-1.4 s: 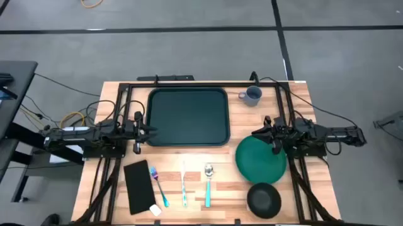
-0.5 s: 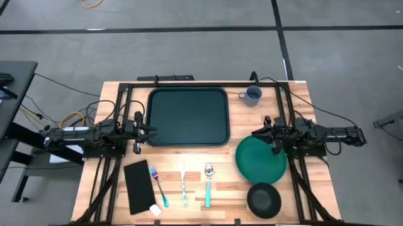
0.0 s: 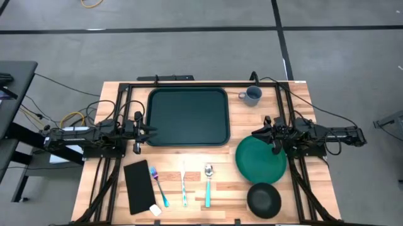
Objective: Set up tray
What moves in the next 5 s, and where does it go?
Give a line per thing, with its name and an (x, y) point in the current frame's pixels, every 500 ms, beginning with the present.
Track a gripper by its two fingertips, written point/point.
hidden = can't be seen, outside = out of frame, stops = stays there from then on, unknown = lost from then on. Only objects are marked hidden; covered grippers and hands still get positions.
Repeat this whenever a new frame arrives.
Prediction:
robot's left gripper: (158, 130)/(158, 134) (158, 130)/(158, 134) (158, 131)/(158, 135) (158, 130)/(157, 130) (156, 120)/(156, 120) (155, 117)/(155, 117) stops
robot's right gripper: (252, 135)/(251, 134) (252, 135)/(251, 134) (252, 135)/(251, 134) (253, 124)/(252, 123) (257, 111)/(256, 111) (266, 86)/(266, 86) (242, 81)/(244, 80) (251, 88)/(253, 87) (251, 95)/(253, 93) (247, 97)/(251, 92) (247, 98)/(251, 94)

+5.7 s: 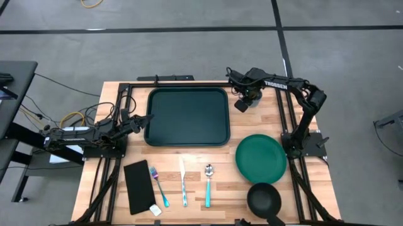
blue-grey mug: (252, 97) (253, 95) (232, 88) (220, 90) (217, 94) (215, 93) (215, 93) (215, 93) hidden (215, 93) (215, 93)
robot's left gripper: (154, 115)/(154, 116) (154, 115)/(154, 116) (154, 115)/(154, 116) (154, 115)/(154, 116) (154, 115)/(154, 116) (154, 115)/(154, 116) (154, 115)/(154, 116) (154, 115)/(154, 116) (154, 115)/(154, 116) (157, 123)/(157, 124) (157, 123)/(157, 124)
robot's right gripper: (249, 103)/(251, 100) (249, 100)/(249, 100) (225, 94)/(225, 94) (216, 94)/(216, 94) (215, 98)/(215, 98) (212, 97)/(213, 96) (213, 97)/(214, 94) (213, 96)/(215, 94) (215, 114)/(218, 111) (239, 146)/(243, 144) (233, 163)/(236, 161)

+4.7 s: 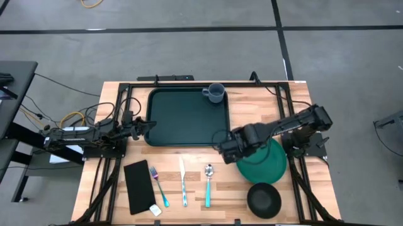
green plate: (261, 159) (261, 159) (261, 159) (261, 159) (261, 159) (261, 159) (263, 157) (257, 145) (231, 129) (207, 124) (200, 123)
robot's left gripper: (157, 123)/(157, 124) (157, 124)/(157, 125) (158, 128)/(157, 130) (159, 144)/(158, 147) (158, 148)/(157, 150) (158, 147)/(157, 150) (158, 147)/(157, 150) (159, 146)/(158, 149) (159, 145)/(158, 148) (159, 142)/(159, 144) (160, 141)/(160, 143)
robot's right gripper: (240, 155)/(244, 153) (232, 164)/(236, 162) (236, 164)/(239, 163) (236, 166)/(240, 165) (235, 166)/(238, 165) (237, 166)/(240, 165) (239, 166)/(239, 166) (240, 158)/(240, 158) (223, 147)/(223, 147) (215, 144)/(215, 144) (210, 142)/(210, 142)

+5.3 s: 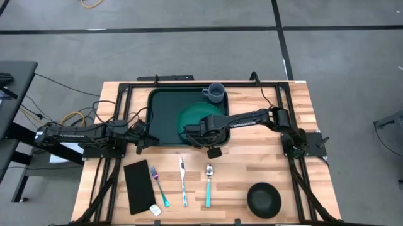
robot's left gripper: (159, 141)/(160, 143) (159, 141)/(160, 143) (159, 141)/(159, 143) (159, 141)/(159, 143) (158, 147)/(158, 149) (154, 158)/(152, 161) stops
robot's right gripper: (208, 142)/(208, 142) (209, 142)/(209, 141) (208, 143)/(208, 141) (213, 142)/(215, 140) (232, 166)/(235, 165) (244, 185)/(247, 185) (242, 195)/(245, 195) (248, 196)/(251, 196) (243, 204)/(246, 204) stops

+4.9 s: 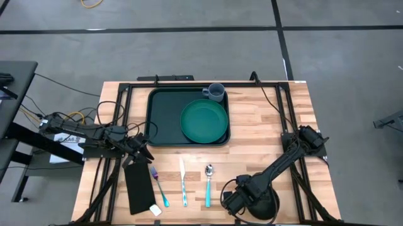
black bowl: (263, 202) (256, 179) (228, 128) (220, 116) (215, 113) (211, 115) (207, 116) stops
robot's left gripper: (154, 160)/(152, 163) (156, 157)/(154, 159) (159, 147)/(158, 149) (158, 142)/(158, 144) (157, 130)/(159, 132) (158, 126)/(160, 128) (159, 126)/(160, 128) (159, 127)/(160, 129) (159, 127)/(160, 129) (160, 142)/(160, 145) (154, 151)/(154, 152)
robot's right gripper: (246, 203)/(246, 203) (241, 185)/(241, 185) (219, 140)/(219, 140) (217, 128)/(217, 128) (216, 127)/(216, 127) (214, 126)/(214, 126) (210, 131)/(210, 131) (210, 131)/(209, 129) (206, 126)/(206, 124) (212, 121)/(212, 118) (222, 144)/(223, 142)

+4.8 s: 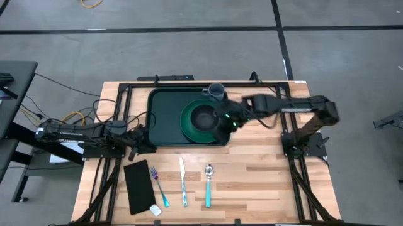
robot's left gripper: (157, 150)/(156, 152) (147, 159)/(147, 161) (138, 164)/(139, 167) (136, 164)/(137, 169) (140, 165)/(140, 170) (140, 165)/(141, 170) (142, 164)/(142, 169) (142, 163)/(142, 169) (142, 164)/(142, 168) (141, 166)/(141, 166) (140, 164)/(140, 164)
robot's right gripper: (216, 134)/(218, 132) (236, 153)/(237, 152) (246, 160)/(248, 158) (244, 161)/(245, 159) (227, 160)/(227, 157) stops

